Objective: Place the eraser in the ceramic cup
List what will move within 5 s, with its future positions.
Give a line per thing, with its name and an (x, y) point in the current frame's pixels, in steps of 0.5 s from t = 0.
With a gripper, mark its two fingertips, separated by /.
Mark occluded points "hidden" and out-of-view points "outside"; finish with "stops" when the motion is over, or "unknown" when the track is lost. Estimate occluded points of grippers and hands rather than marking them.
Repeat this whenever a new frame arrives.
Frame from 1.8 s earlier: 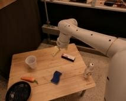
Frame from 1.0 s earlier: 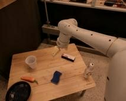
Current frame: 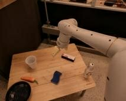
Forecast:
robot's right gripper: (64, 51)/(53, 57) (66, 50)/(56, 58) (77, 52)/(68, 60) (77, 51)/(68, 61) (76, 52)/(71, 63) (77, 52)/(73, 64) (74, 50)/(71, 61) (74, 54)/(71, 63) (73, 55)/(69, 65) stops

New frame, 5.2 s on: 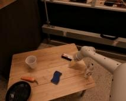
black and white eraser: (68, 57) (68, 57) (66, 58) (64, 55) (62, 53) (58, 50) (49, 44) (40, 45) (45, 45) (46, 45) (46, 43)
robot's right gripper: (73, 56)/(69, 65) (72, 57)/(69, 66) (70, 59)/(69, 63) (70, 61)/(70, 61) (67, 59)/(67, 59) (64, 53)/(64, 54) (55, 48)/(55, 49) (47, 49)/(47, 50) (51, 49)/(51, 49) (54, 49)/(54, 49) (54, 49)/(54, 49)

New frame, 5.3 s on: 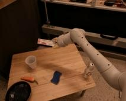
black and white eraser: (46, 43) (41, 40) (38, 42) (37, 45) (36, 49) (35, 52) (34, 54) (34, 55) (33, 55) (33, 56) (33, 57)
robot's right gripper: (53, 46)/(53, 47) (49, 42)/(49, 43) (43, 44)/(43, 44) (45, 45)/(46, 46) (44, 47)/(44, 48) (42, 49)/(43, 50) (41, 50)/(41, 51) (40, 51)/(41, 51) (40, 51)/(41, 52) (39, 52)/(40, 52) (39, 52)/(39, 53)

